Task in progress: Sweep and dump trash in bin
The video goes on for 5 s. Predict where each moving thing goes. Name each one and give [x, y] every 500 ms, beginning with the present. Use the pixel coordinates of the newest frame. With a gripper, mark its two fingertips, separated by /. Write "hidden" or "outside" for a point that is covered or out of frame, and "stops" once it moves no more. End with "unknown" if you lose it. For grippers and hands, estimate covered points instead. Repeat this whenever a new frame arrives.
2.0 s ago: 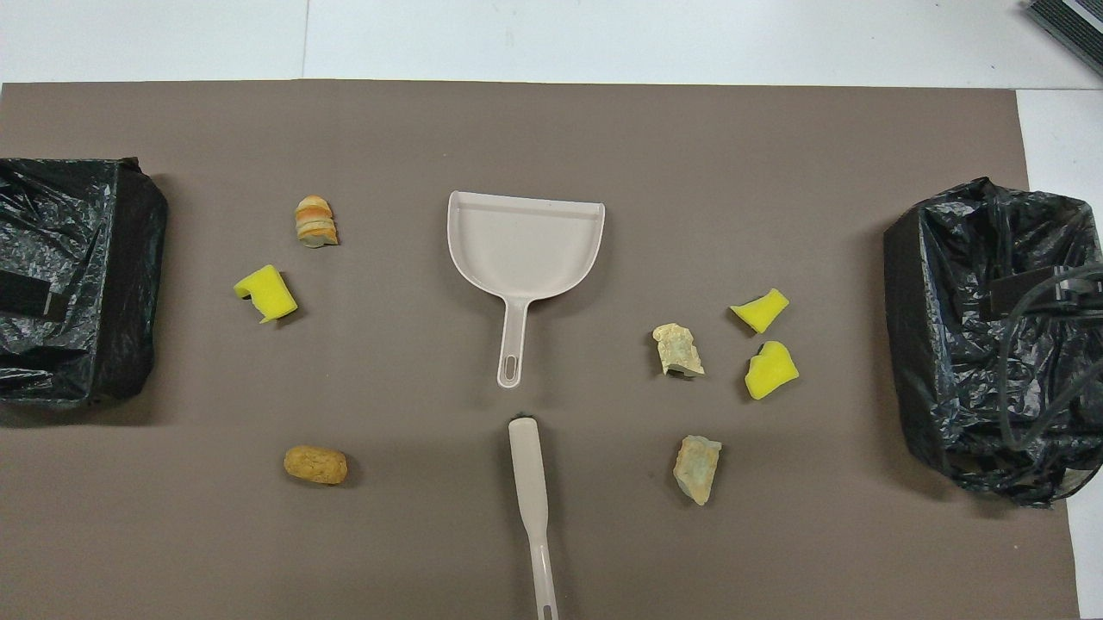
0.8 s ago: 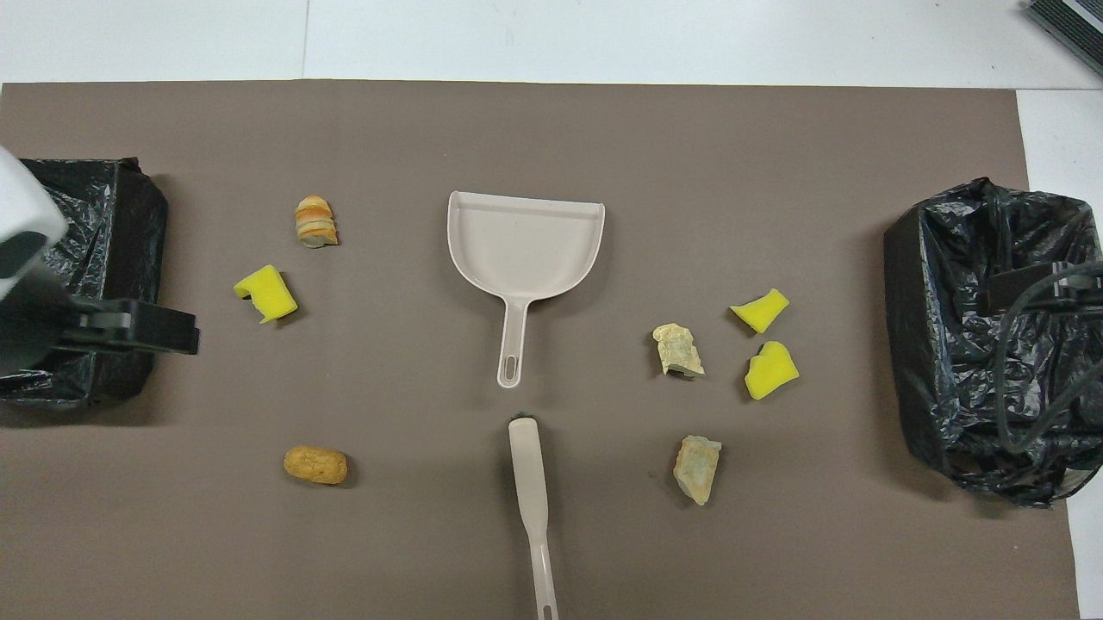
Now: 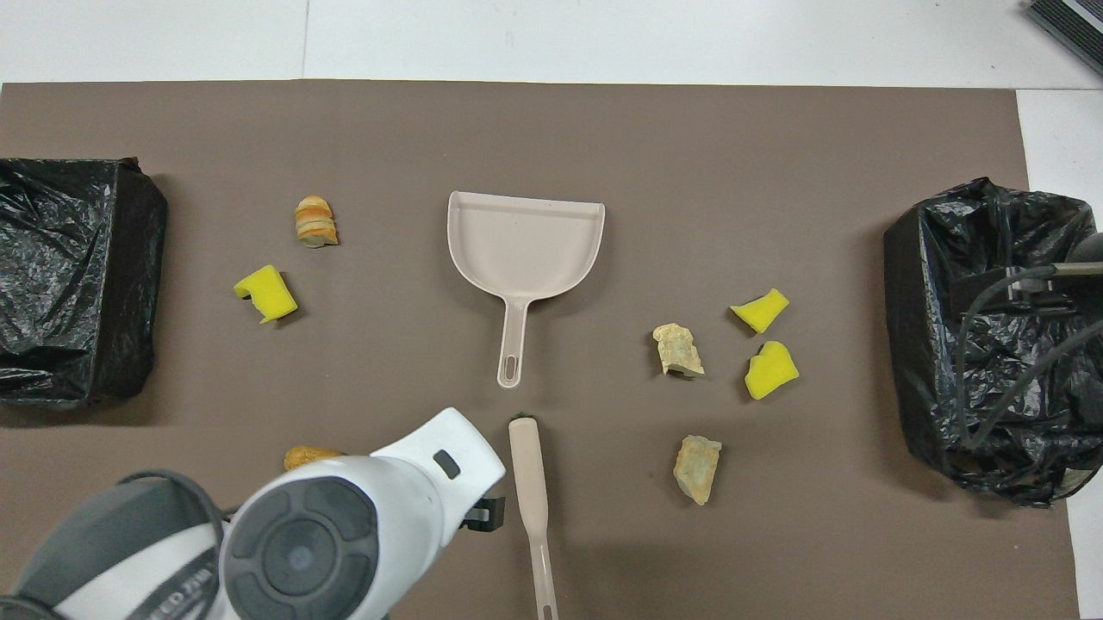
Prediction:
beige dustpan: [524, 262] [524, 262] [524, 262] [524, 262] [524, 262] [524, 262] [523, 262] [536, 243] [569, 245] [571, 307] [577, 361]
beige hand brush: [533, 513] [533, 513] [533, 513] [517, 511] [478, 505] [389, 465] [304, 348] [253, 237] [224, 179] [233, 209] [240, 249]
orange striped bread piece: [315, 222] [315, 222] [315, 222] [315, 222] [315, 222] [315, 222] [315, 222] [315, 222] [315, 222] [317, 240] [320, 272]
robot's left gripper: [471, 499]/[386, 493] [566, 568]/[493, 563] [579, 568]/[512, 565] [555, 564]/[531, 563] [504, 564]/[484, 564] [380, 514]/[360, 509] [265, 398]/[249, 389] [235, 269]/[220, 256] [184, 204]/[175, 187] [192, 207]/[187, 189] [193, 262]/[191, 244]
robot's right gripper: [1040, 310]/[949, 308] [912, 285]/[832, 283] [744, 274]/[672, 267] [657, 286]/[590, 278] [590, 313]/[525, 302] [547, 342]/[483, 332] [532, 344]/[491, 339] [539, 328]/[518, 330] [628, 310]/[609, 321] [653, 333]/[642, 352] [672, 370]/[666, 391]

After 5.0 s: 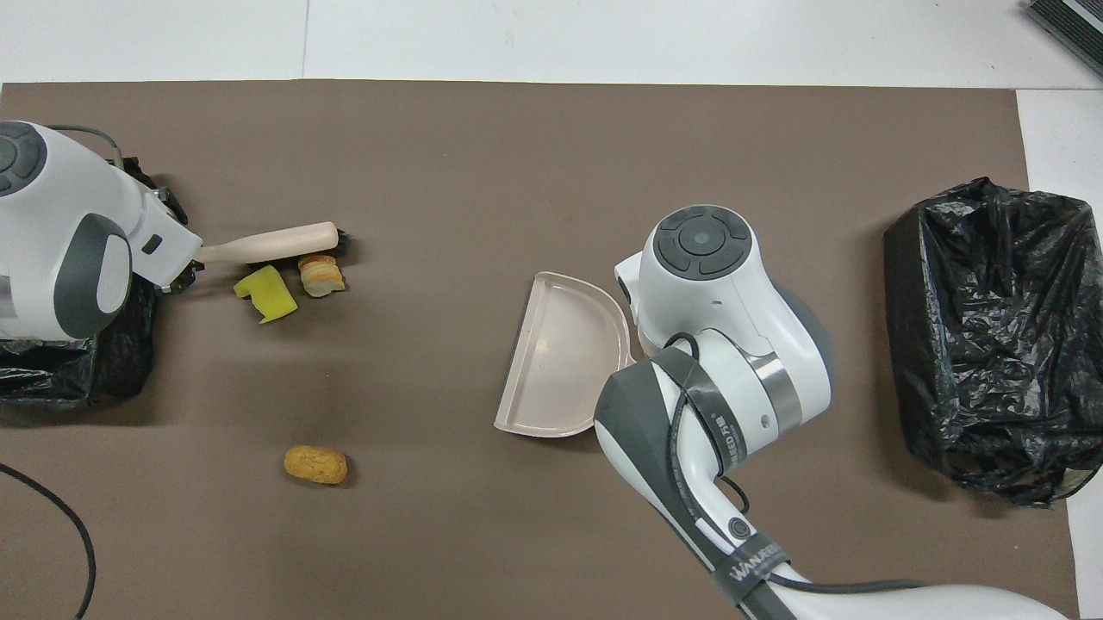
beige dustpan: [577, 362] [589, 384] [595, 388] [601, 392] stops
beige hand brush: [240, 251] [247, 316] [249, 369] [234, 417] [264, 490] [282, 493] [275, 442] [223, 411] [159, 404] [152, 415] [207, 439]
notched yellow sponge piece: [265, 293] [268, 355] [276, 394] [276, 394] [276, 394] [275, 393] [268, 383] stops
orange striped bread piece: [321, 274] [333, 337] [343, 363] stops
golden brown nugget: [315, 465] [315, 465] [315, 465] [315, 465] [315, 466] [313, 458] [314, 423] [311, 418] stops
robot's left gripper: [193, 264]/[191, 246] [197, 335]/[195, 317] [209, 391]/[201, 374] [178, 447]/[168, 429] [200, 529]/[196, 509] [220, 529]/[216, 509] [229, 453]/[223, 434] [179, 446]/[170, 426] [122, 448]/[103, 438] [143, 460]/[120, 459] [213, 481]/[191, 484]
robot's right gripper: [672, 371]/[666, 392] [679, 378]/[677, 400] [687, 372]/[686, 394] [692, 365]/[695, 387] [695, 368]/[698, 390] stops

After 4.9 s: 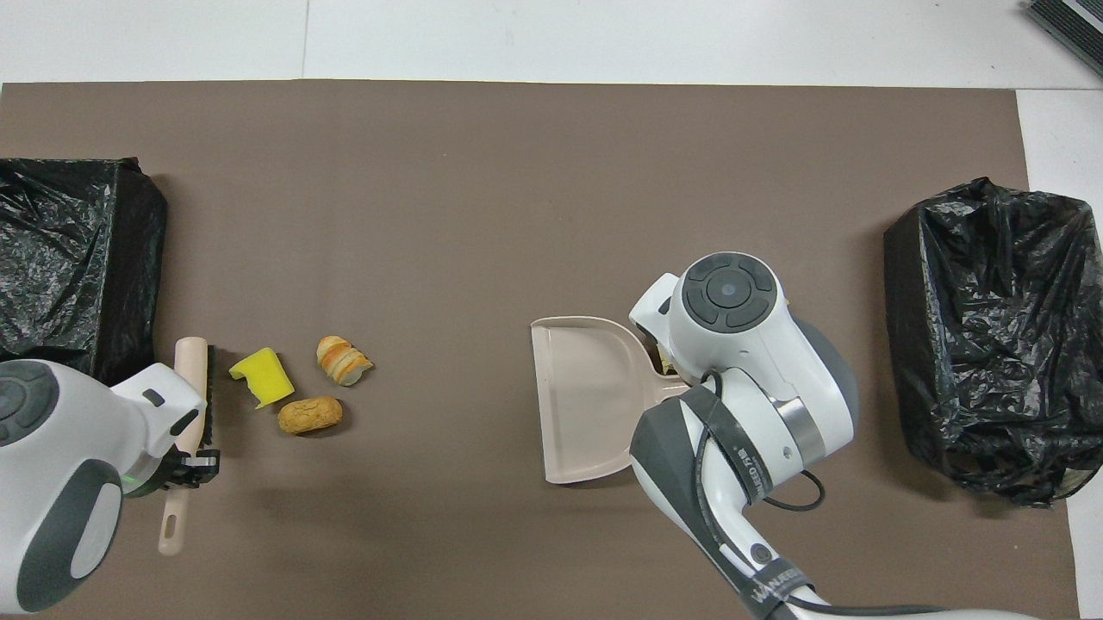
beige dustpan: [605, 398] [605, 398] [605, 398] [606, 399] [612, 401] [619, 403] [621, 403] [624, 409] [630, 411] stops
beige hand brush: [184, 439] [273, 431] [359, 414] [428, 409] [493, 416] [556, 425] [557, 439] [521, 438] [475, 494] [489, 493] [551, 463]
notched yellow sponge piece: [262, 375] [308, 371] [388, 360] [463, 360] [530, 369] [594, 378] [596, 383] [589, 395] [594, 398] [596, 398] [620, 380]
orange striped bread piece: [343, 360] [361, 360] [429, 361] [495, 372] [558, 388] [618, 405] [629, 407] [634, 411] [639, 412] [641, 413] [649, 412]
golden brown nugget: [309, 413] [332, 413] [404, 410] [472, 417] hidden hidden hidden hidden [527, 462] [532, 460] [596, 451]
robot's left gripper: [191, 478]/[168, 480] [287, 468]/[266, 472] [376, 445]/[358, 448] [444, 447]/[425, 448] [496, 458]/[478, 459] [565, 465]/[546, 464] [572, 478]/[553, 479] [543, 468]/[523, 473] [496, 529]/[476, 535] [516, 531]/[498, 539] [570, 488]/[553, 495]
robot's right gripper: [700, 372]/[702, 393] [700, 372]/[703, 394] [700, 374]/[703, 395] [701, 374]/[703, 396] [705, 381]/[708, 402] [713, 386]/[715, 407] [715, 387]/[717, 408] [719, 389]/[722, 411] [727, 390]/[730, 411] stops

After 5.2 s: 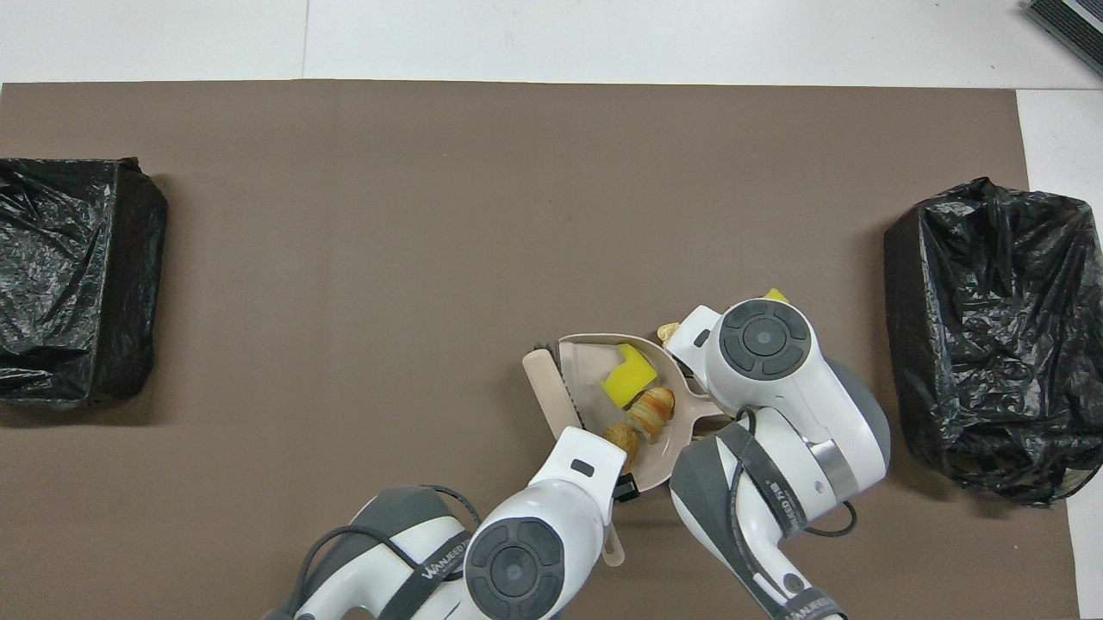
beige dustpan: [632, 413] [641, 412] [659, 392] [725, 358] [843, 330] [996, 323] [1088, 341] [1100, 336] [1098, 332] [1032, 300] [878, 270]
beige hand brush: [572, 453] [571, 466] [544, 468] [556, 513] [547, 549] stops
notched yellow sponge piece: [629, 374] [636, 374] [656, 352] [719, 319] [836, 290] [985, 282] [1063, 302] [1019, 290] [985, 272] [991, 274] hidden
orange striped bread piece: [651, 412] [658, 410] [677, 390] [739, 358] [855, 333] [1005, 325] [1087, 344] [1045, 331] [973, 320] [972, 322] hidden
golden brown nugget: [620, 448] [614, 449] [630, 433] [693, 403] [808, 376] [954, 367] [1037, 382] [1001, 373] [966, 375] stops
robot's left gripper: [602, 486]/[583, 493] [599, 501]/[580, 507] [567, 506]/[548, 511] [571, 553]/[552, 555] [560, 611]/[541, 613] [557, 606]/[538, 608] [559, 563]/[494, 565] [466, 444]/[394, 445] [320, 344]/[241, 342] [183, 299]/[84, 292] [165, 258]/[63, 252]
robot's right gripper: [732, 391]/[735, 412] [737, 389]/[741, 411] [763, 371]/[766, 393] [827, 337]/[831, 360] [955, 312]/[958, 336] outside outside outside outside outside [998, 319]/[984, 340]

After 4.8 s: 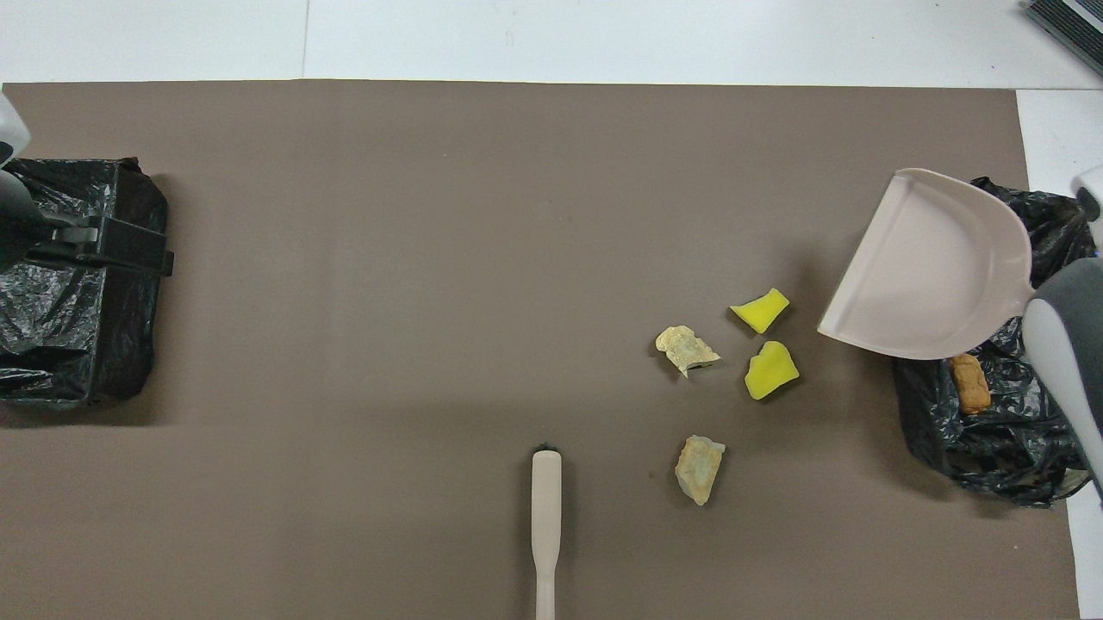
beige dustpan: [946, 276] [778, 262] [635, 263] [559, 282] [541, 284] [543, 282] [543, 282] [543, 282] [543, 282] [543, 282] [539, 273]
robot's left gripper: [161, 262]/[60, 257] [157, 267]/[54, 261] [149, 269]/[45, 263] [122, 272]/[12, 266] [123, 272]/[13, 267] [121, 271]/[11, 267] [192, 277]/[91, 269] [437, 294]/[356, 292] [552, 327]/[485, 326] [556, 350]/[493, 344] [543, 352]/[508, 346]
robot's right gripper: [1095, 310]/[1084, 333] [866, 338]/[846, 352] [660, 357]/[637, 359] [548, 377]/[526, 376] [549, 359]/[519, 358] [595, 333]/[528, 334] [730, 270]/[664, 283] [867, 233]/[800, 248] [991, 234]/[911, 248] [1047, 285]/[953, 283] [1043, 305]/[950, 296]

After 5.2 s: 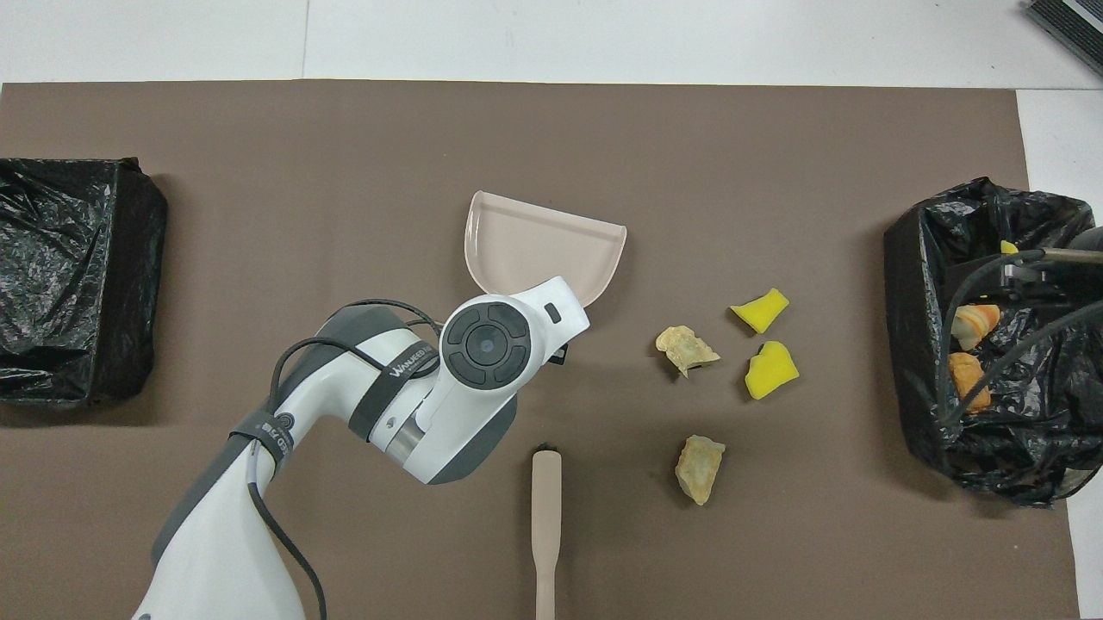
beige dustpan: [538, 269] [487, 247] [419, 266] [382, 316] [362, 336] [357, 343] [358, 348] [366, 350] [391, 356] [410, 360] [415, 359]
robot's left gripper: [524, 337]/[504, 332] [438, 307]/[421, 293] [331, 291]/[324, 269] [293, 329]/[294, 307] [268, 345]/[269, 323] [265, 357]/[265, 335] [267, 365]/[267, 344] [267, 366]/[267, 344] [295, 369]/[295, 347] [321, 373]/[321, 351] [328, 372]/[327, 350]
robot's right gripper: [1036, 310]/[944, 298] [1032, 310]/[940, 298] [1030, 312]/[939, 301] [979, 337]/[891, 329] [796, 384]/[719, 376] [635, 487]/[565, 472] [565, 583]/[501, 570] [561, 572]/[522, 566] [566, 591]/[526, 586] [558, 609]/[524, 604] [560, 617]/[524, 611]

